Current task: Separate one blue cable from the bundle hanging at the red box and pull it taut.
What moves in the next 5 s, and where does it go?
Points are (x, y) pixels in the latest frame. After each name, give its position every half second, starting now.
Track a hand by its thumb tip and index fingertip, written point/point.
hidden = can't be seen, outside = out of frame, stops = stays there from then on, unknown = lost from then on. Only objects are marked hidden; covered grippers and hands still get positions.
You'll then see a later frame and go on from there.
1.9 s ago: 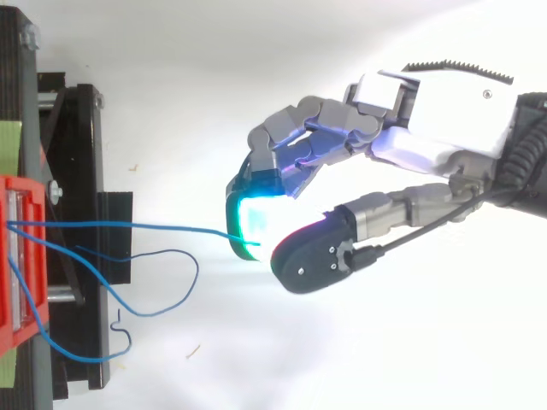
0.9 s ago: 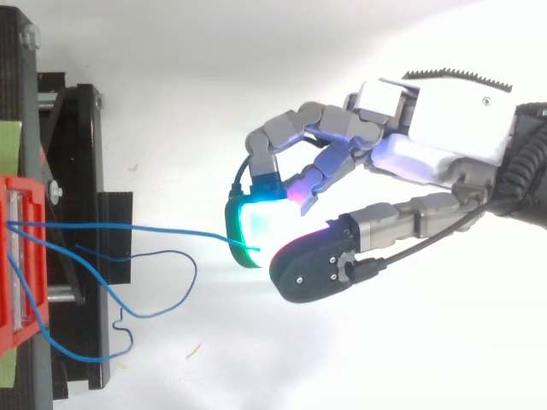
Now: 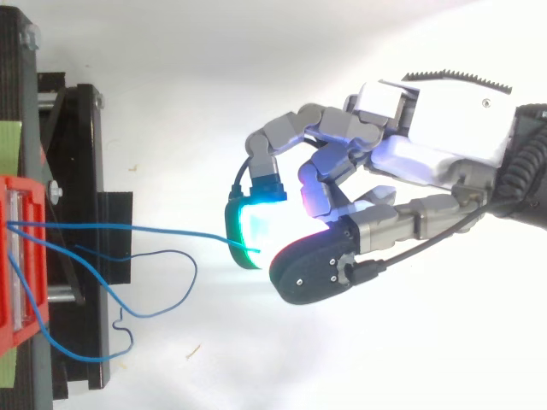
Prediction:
blue cable: (157, 231) (158, 230) (162, 231) (171, 239) (173, 240) (175, 240) (176, 239) (177, 236) (181, 235) (185, 235) (190, 243)
five-fingered robot hand: (271, 277)/(251, 264) (271, 277)/(252, 264) (270, 272)/(253, 263) (269, 267)/(254, 263) (270, 242)/(255, 265) (274, 259)/(255, 266) (279, 287)/(255, 265) (272, 282)/(254, 265) (271, 281)/(254, 264) (270, 281)/(255, 264) (270, 292)/(257, 269)

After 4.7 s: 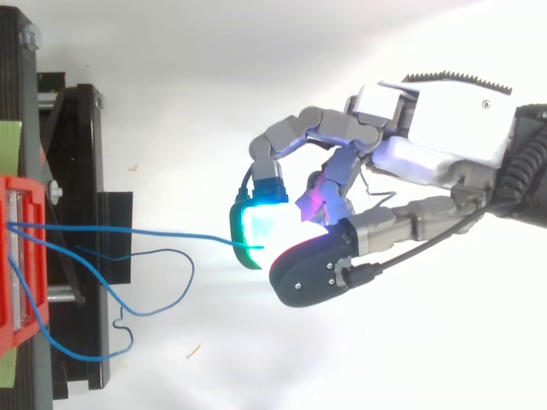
blue cable: (186, 235) (192, 249) (201, 284) (202, 294) (201, 297) (200, 300) (195, 302) stops
five-fingered robot hand: (270, 281)/(256, 264) (269, 301)/(257, 273) (270, 338)/(259, 300) (273, 347)/(263, 306) (277, 348)/(266, 305) (280, 348)/(269, 305) (280, 348)/(269, 306) (279, 348)/(268, 306) stops

